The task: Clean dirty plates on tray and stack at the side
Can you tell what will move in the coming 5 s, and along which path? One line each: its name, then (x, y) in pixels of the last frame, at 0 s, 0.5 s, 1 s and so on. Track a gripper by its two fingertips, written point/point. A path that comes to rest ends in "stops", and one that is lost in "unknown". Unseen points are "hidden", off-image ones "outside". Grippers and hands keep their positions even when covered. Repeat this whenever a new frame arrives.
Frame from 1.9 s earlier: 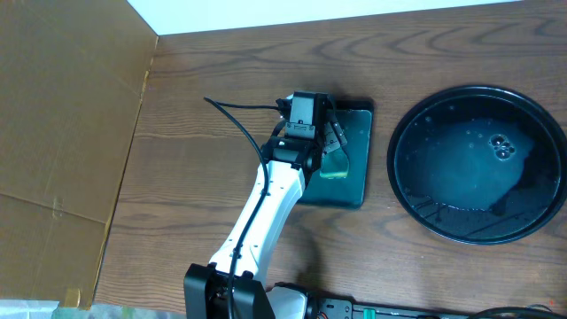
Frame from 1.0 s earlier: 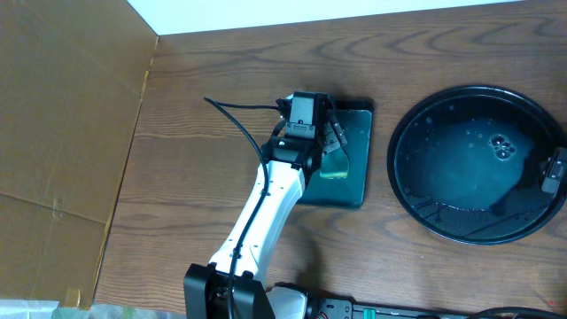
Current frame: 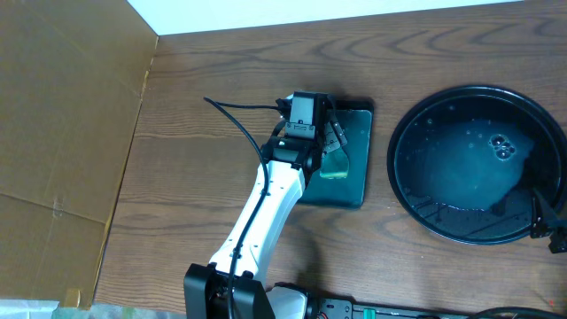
left gripper: (291, 112)/(330, 115) (291, 112)/(330, 115) (291, 112)/(330, 115) (291, 112)/(330, 115) (289, 120)/(328, 124) (284, 141)/(324, 146) (277, 167)/(318, 171) (272, 174)/(315, 178) (270, 178)/(312, 181) stops
right gripper: (534, 188)/(565, 180) (552, 183)/(565, 175) (558, 181)/(565, 174) stops

